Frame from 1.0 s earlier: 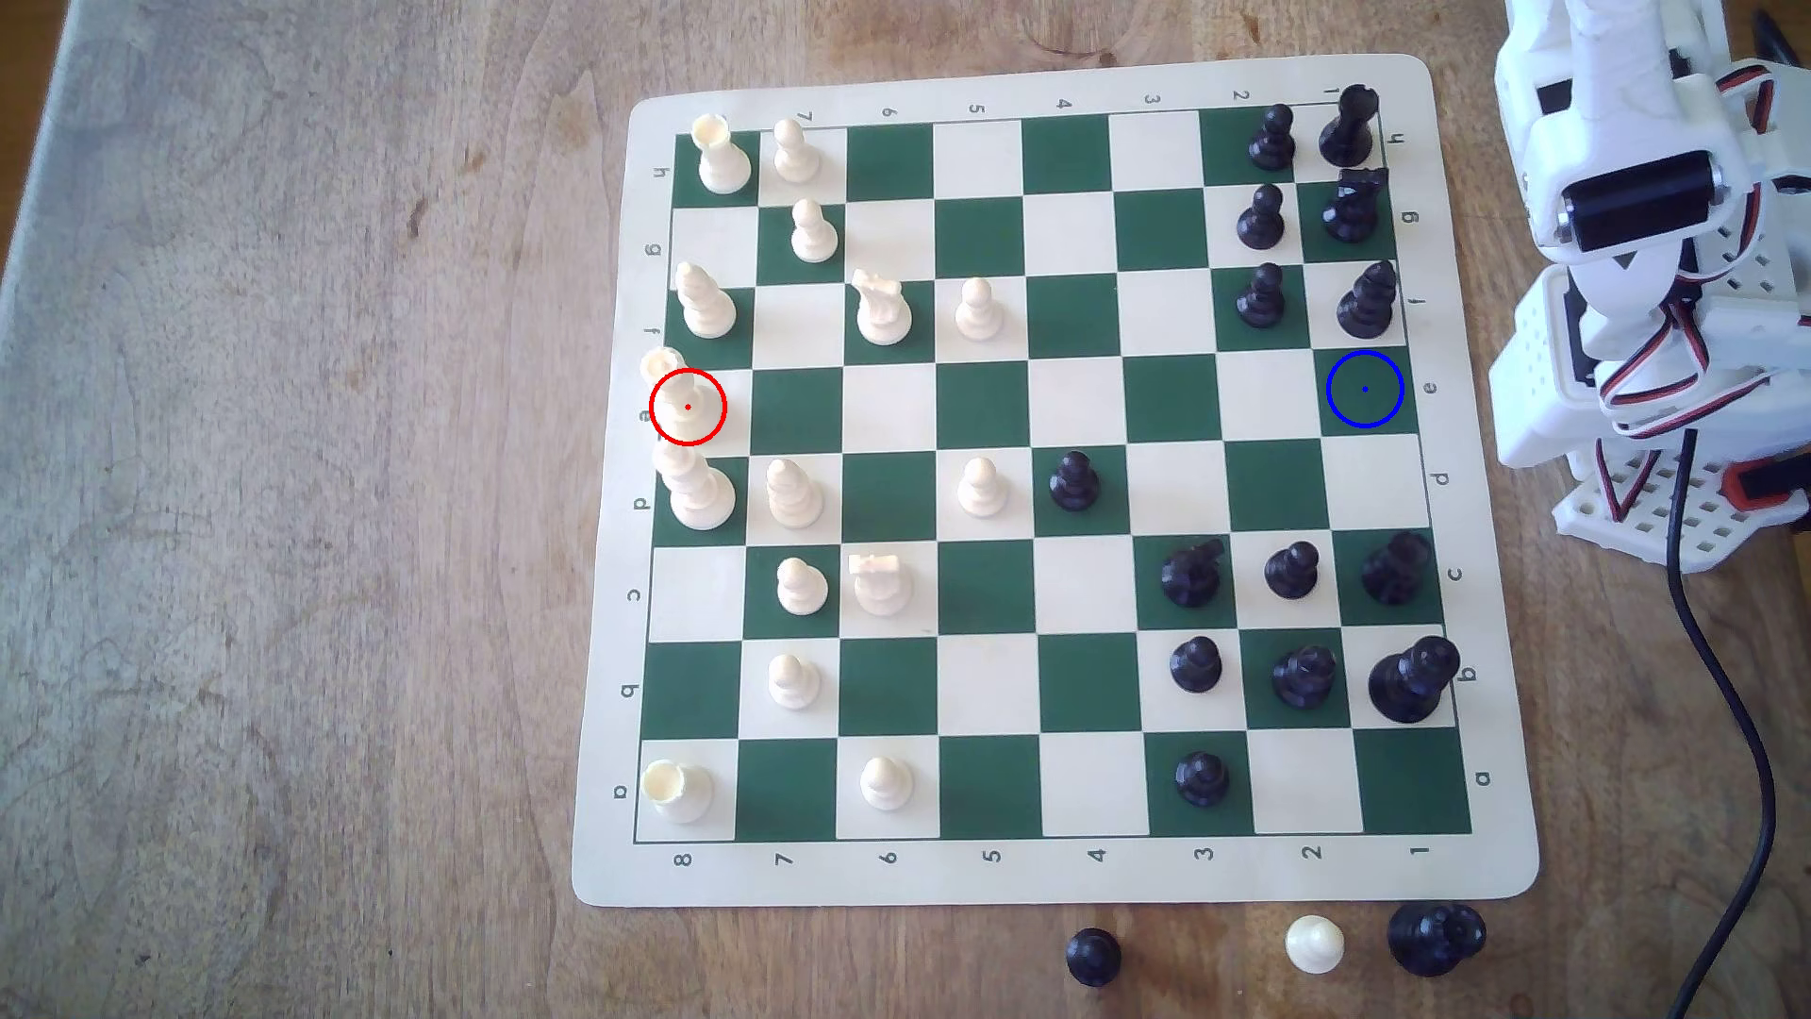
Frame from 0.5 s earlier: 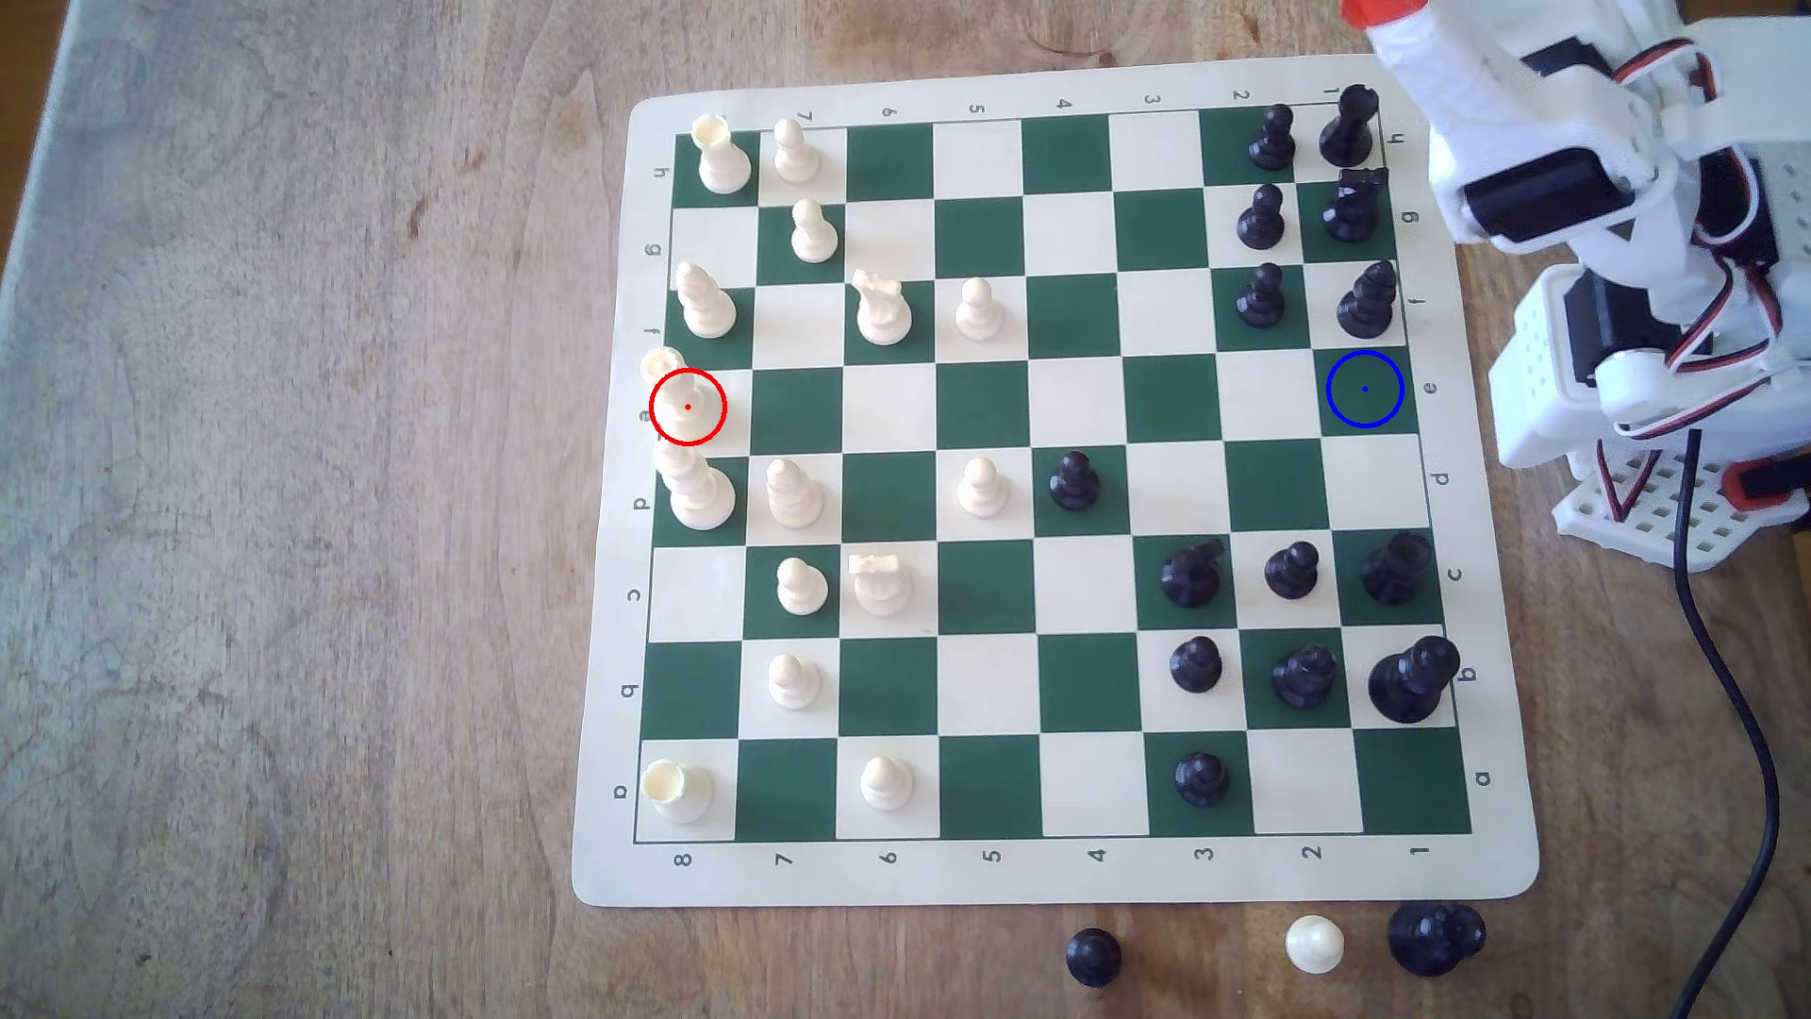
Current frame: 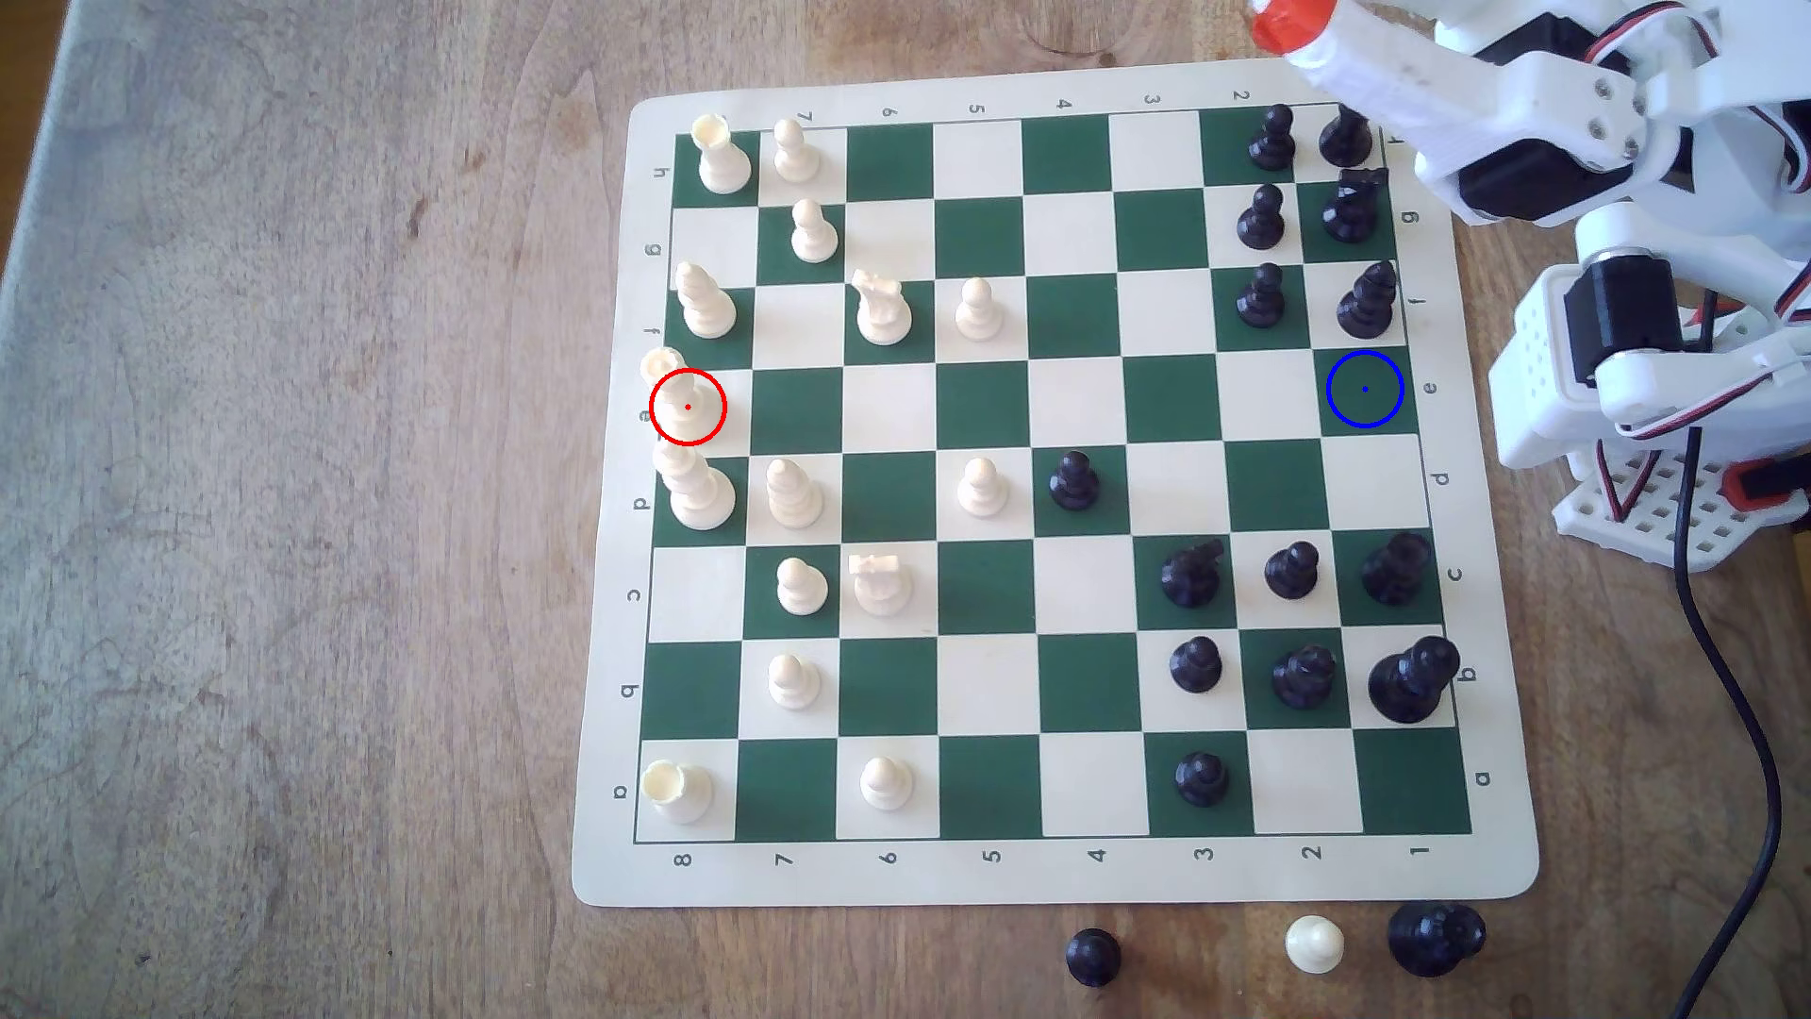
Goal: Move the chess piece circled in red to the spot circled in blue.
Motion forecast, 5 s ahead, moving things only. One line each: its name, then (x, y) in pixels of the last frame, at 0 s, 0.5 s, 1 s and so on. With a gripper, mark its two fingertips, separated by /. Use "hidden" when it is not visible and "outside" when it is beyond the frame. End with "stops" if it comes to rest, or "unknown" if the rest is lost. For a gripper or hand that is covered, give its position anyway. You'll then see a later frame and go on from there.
white chess king: (679, 396) (679, 396) (679, 396) (679, 396) (679, 396) (679, 396) (679, 396) (679, 396) (679, 394) (717, 389) (909, 367)
gripper: (1177, 48)/(1177, 47) (988, 202)/(986, 184) (810, 250)/(812, 230) (682, 322)/(690, 286) (659, 352)/(672, 310) (653, 381)/(665, 338) (648, 390)/(661, 348) (647, 397)/(660, 356) (648, 397)/(655, 373) (642, 368)/(649, 346) (762, 309)/(768, 285)

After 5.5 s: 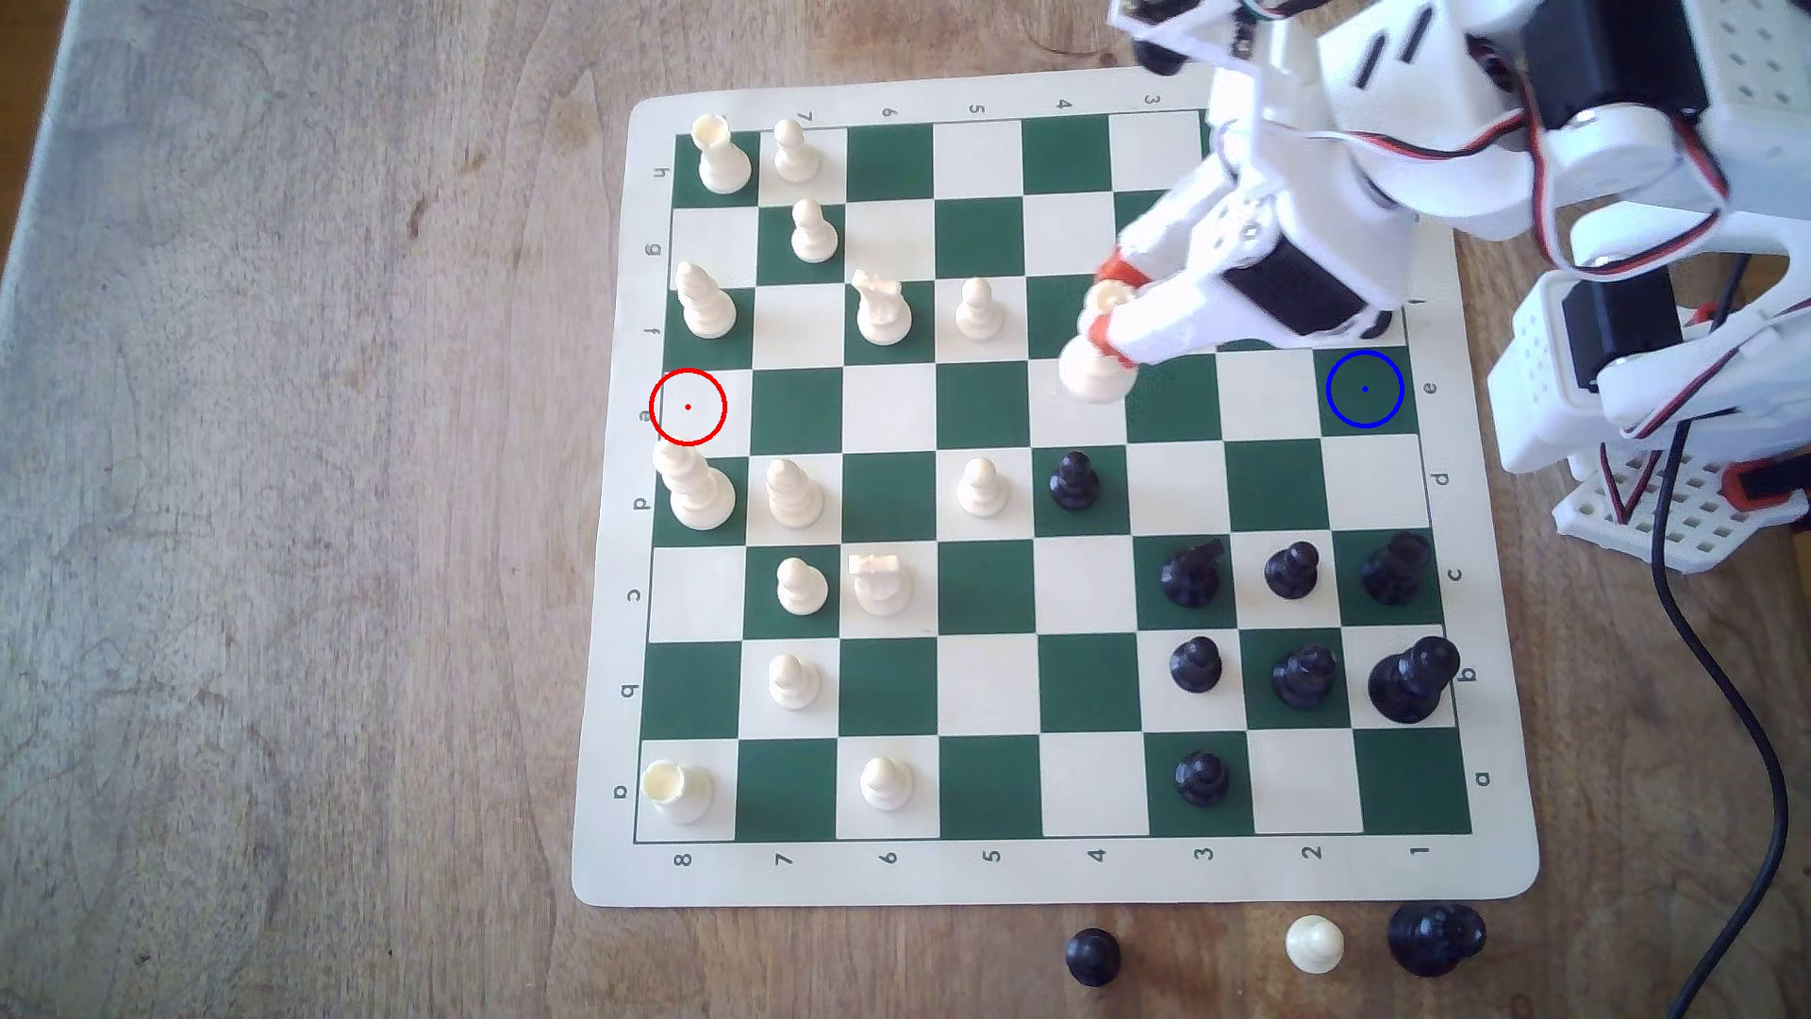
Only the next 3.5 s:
white chess king: (1101, 345) (1197, 346) (1293, 347) (1368, 351) (1363, 365) stops
gripper: (1085, 333)/(1085, 306) (1290, 337)/(1289, 310) (1360, 341)/(1360, 316) (1382, 354)/(1383, 329) (1369, 372)/(1370, 349) (1355, 381)/(1356, 357) stops

